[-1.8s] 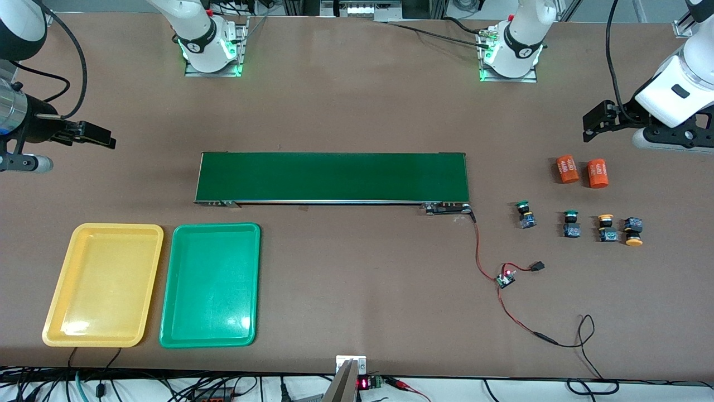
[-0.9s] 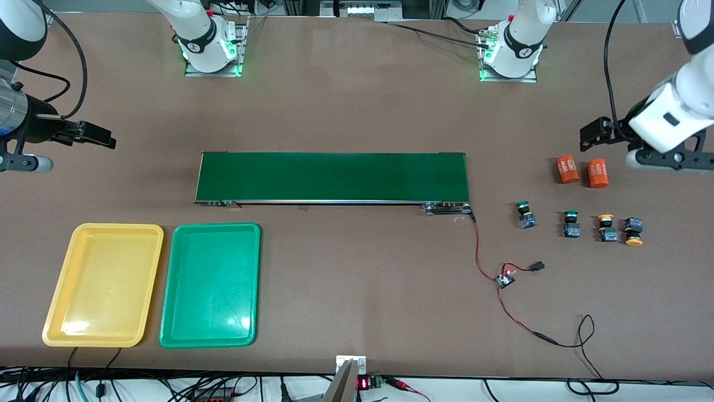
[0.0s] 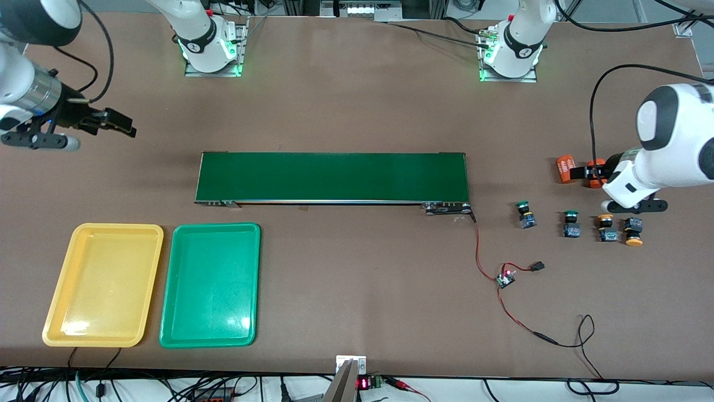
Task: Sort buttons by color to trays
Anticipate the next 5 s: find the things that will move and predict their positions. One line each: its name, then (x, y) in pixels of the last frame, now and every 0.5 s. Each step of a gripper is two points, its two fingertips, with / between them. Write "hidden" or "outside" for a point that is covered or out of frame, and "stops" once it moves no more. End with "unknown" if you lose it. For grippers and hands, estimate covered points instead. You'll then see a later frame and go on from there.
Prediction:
orange cylinder: (568, 169) (568, 169) (568, 169) (569, 179) hidden (488, 184) (460, 181) (442, 180) (435, 179) (428, 179) (421, 179)
robot's left gripper: (572, 175)/(606, 174) (562, 174)/(593, 172) (552, 174)/(577, 173) (559, 180)/(573, 181) (533, 178)/(549, 184) (486, 176)/(494, 190) (449, 174)/(449, 189) (454, 168)/(456, 198) (515, 172)/(534, 201) (556, 177)/(589, 191) (585, 184)/(618, 190)
robot's right gripper: (99, 131)/(134, 133) (132, 121)/(167, 123) (145, 128)/(179, 131) stops

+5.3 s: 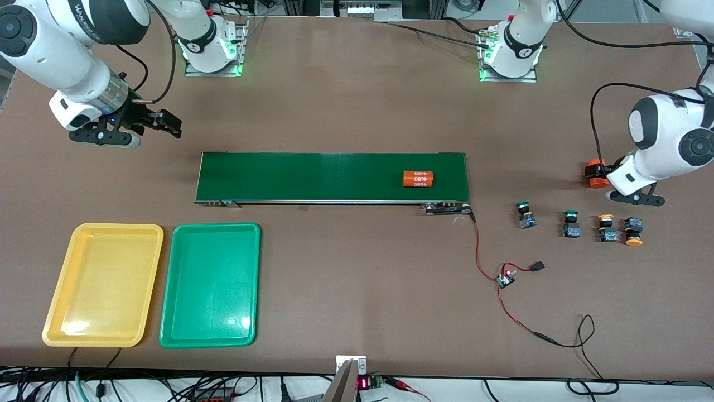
orange cylinder: (417, 179) (410, 179) (404, 179) (396, 177) (390, 175) (384, 174) (377, 173) (370, 172) (362, 172) (355, 172) (349, 172)
orange cylinder: (598, 173) (596, 173) (596, 175) hidden (498, 179) (480, 177) (455, 174) (435, 172) (426, 172) (419, 173) (412, 172)
robot's left gripper: (589, 177)/(621, 180) (581, 173)/(607, 177) (588, 176)/(604, 179) (552, 174)/(567, 183) (504, 171)/(511, 186) (458, 169)/(460, 185) (442, 168)/(442, 186) (458, 163)/(462, 193) (511, 179)/(534, 205) (533, 205)/(565, 215) (517, 211)/(547, 210)

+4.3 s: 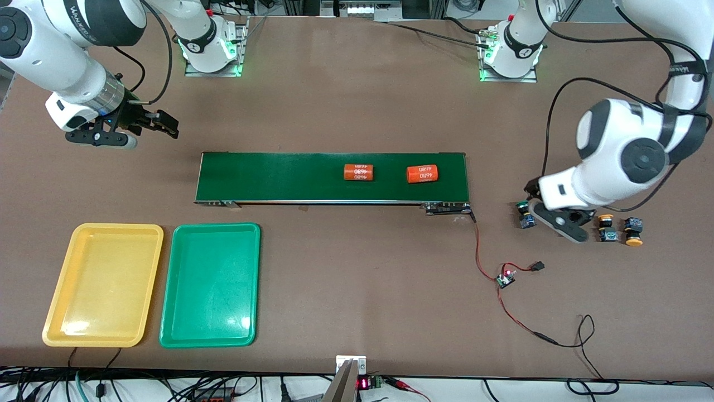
orange cylinder: (358, 172) (351, 172) (344, 172) (338, 172) (330, 172) (324, 172) (317, 172) (310, 172) (304, 172) (297, 172) (291, 172)
orange cylinder: (422, 173) (415, 173) (408, 172) (402, 173) (395, 173) (387, 173) (381, 174) (374, 174) (367, 173) (360, 173) (354, 173)
green push button: (525, 214) (525, 214) (525, 214) (523, 214) (518, 202) (453, 173) (434, 173) (427, 174) (421, 174) (414, 174) (408, 174)
robot's left gripper: (529, 197)/(559, 217) (520, 209)/(551, 209) (516, 217)/(545, 216) (518, 219)/(533, 218) (514, 209)/(525, 209) (450, 179)/(461, 180) (427, 179)/(438, 179) (424, 177)/(453, 178) (484, 195)/(515, 192) (554, 225)/(587, 227) (558, 236)/(589, 239)
robot's right gripper: (140, 133)/(175, 136) (142, 135)/(177, 135) (143, 136)/(177, 135) (143, 136)/(177, 135) (143, 136)/(177, 135) (140, 136)/(174, 135) (140, 135)/(174, 135) (140, 135)/(174, 134) (138, 135)/(173, 134) (139, 137)/(173, 138) (177, 119)/(209, 121)

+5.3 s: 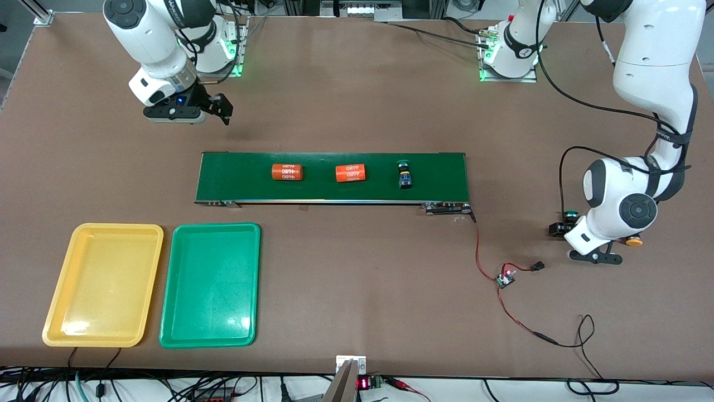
orange cylinder: (287, 172) (280, 172) (273, 172) (267, 172) (261, 172) (254, 172) (248, 172) (242, 171) (235, 171) (228, 171) (222, 171)
orange cylinder: (350, 173) (344, 173) (337, 173) (330, 173) (323, 173) (317, 173) (311, 173) (304, 173) (298, 173) (292, 173) (285, 173)
green push button: (404, 174) (398, 174) (392, 174) (385, 174) (378, 174) (372, 174) (366, 174) (359, 174) (352, 174) (346, 174) (339, 174)
green push button: (571, 223) (536, 208) (501, 193) (446, 182) (421, 180) (415, 180) (409, 180) (403, 180) (396, 180) (389, 180) (382, 180)
yellow push button: hidden hidden (607, 228) (607, 228) (607, 228) (607, 228) (607, 228) (607, 228) (606, 228) (605, 227) (594, 219)
robot's left gripper: (555, 233)/(583, 236) (556, 223)/(569, 224) (492, 202)/(505, 203) (433, 188)/(445, 190) (415, 184)/(435, 186) (443, 187)/(474, 188) (530, 212)/(563, 206) (581, 235)/(615, 236) (596, 236)/(630, 235) (591, 234)/(613, 233) (590, 227)/(604, 226)
robot's right gripper: (194, 122)/(226, 123) (198, 127)/(230, 128) (192, 129)/(224, 131) (161, 129)/(193, 133) (139, 124)/(173, 125) (148, 125)/(183, 126) (171, 128)/(206, 129) (189, 137)/(223, 138) (211, 146)/(243, 147) (241, 146)/(274, 149) (258, 154)/(290, 155)

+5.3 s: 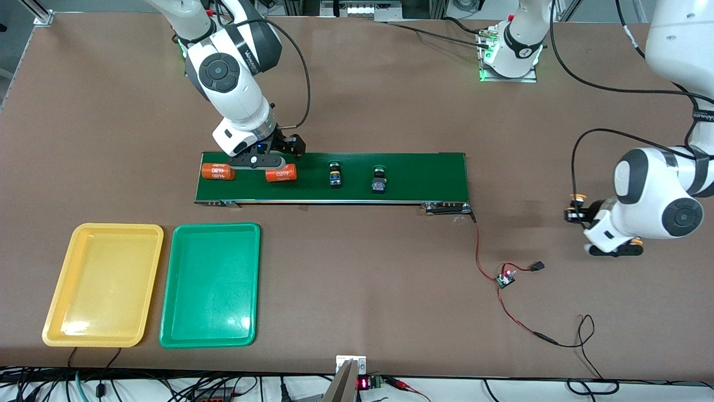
orange cylinder: (218, 171) (211, 171) (205, 168) (196, 167) (185, 169) (174, 171) hidden hidden hidden hidden hidden
orange cylinder: (281, 172) (275, 173) (267, 173) (260, 173) (253, 173) (246, 172) (240, 172) (233, 172) (227, 172) (221, 172) (215, 172)
green push button: (335, 174) (328, 174) (322, 174) (316, 174) (310, 174) (304, 174) (278, 182) (235, 197) (195, 212) (185, 230) (178, 246)
green push button: (378, 180) (372, 180) (365, 180) (359, 180) (352, 180) (345, 180) (338, 180) (331, 180) (324, 180) (318, 180) (312, 180)
yellow push button: (577, 208) (506, 194) (461, 182) (437, 176) (430, 176) (424, 176) (417, 176) (410, 176) (403, 176) (397, 176) (390, 176)
robot's left gripper: (566, 214)/(580, 214) (492, 201)/(507, 201) (443, 184)/(457, 184) (429, 182)/(448, 181) (442, 184)/(473, 181) (505, 195)/(538, 193) (576, 212)/(612, 214) (614, 218)/(653, 220) (624, 223)/(659, 229) (618, 224)/(643, 228) (620, 224)/(635, 227)
robot's right gripper: (264, 158)/(297, 158) (265, 159)/(297, 160) (270, 160)/(302, 162) (280, 164)/(312, 167) (285, 174)/(315, 176) (288, 179)/(315, 180) (291, 185)/(301, 185) (256, 205)/(268, 207) (184, 225)/(196, 225) (157, 249)/(169, 250) (170, 258)/(181, 259)

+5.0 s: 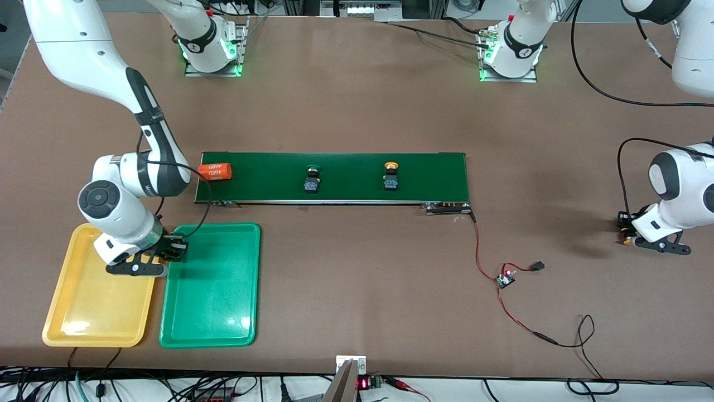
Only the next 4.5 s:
orange cylinder: (215, 172) (209, 172) (202, 172) (188, 177) (170, 192) (165, 203) (164, 211) (164, 212) hidden (164, 214)
green push button: (176, 246) (192, 249) stops
green push button: (312, 180) (305, 180) (298, 180) (292, 180) (286, 180) (280, 180) (276, 180) (264, 190) (234, 214) (224, 239)
yellow push button: (390, 176) (384, 176) (378, 176) (371, 176) (365, 176) (359, 176) (352, 176) (347, 176) (341, 176) (334, 176)
yellow push button: (629, 230) (605, 222) (543, 207) (477, 193) (441, 182) (432, 181) (426, 181) (420, 181) (414, 181) (408, 181)
robot's left gripper: (620, 225)/(635, 227) (609, 217)/(623, 220) (534, 199)/(548, 202) (464, 181)/(477, 184) (433, 176)/(446, 177) (425, 173)/(451, 176) (455, 181)/(487, 181) (516, 185)/(551, 187) (583, 177)/(625, 180) (599, 145)/(646, 147)
robot's right gripper: (168, 258)/(179, 258) (183, 259)/(198, 259) (170, 254)/(202, 254) (199, 201)/(232, 204) (239, 178)/(271, 183) (260, 180)/(290, 183) (263, 187)/(285, 188) (262, 193)/(275, 194) (227, 222)/(242, 223) (215, 252)/(229, 252)

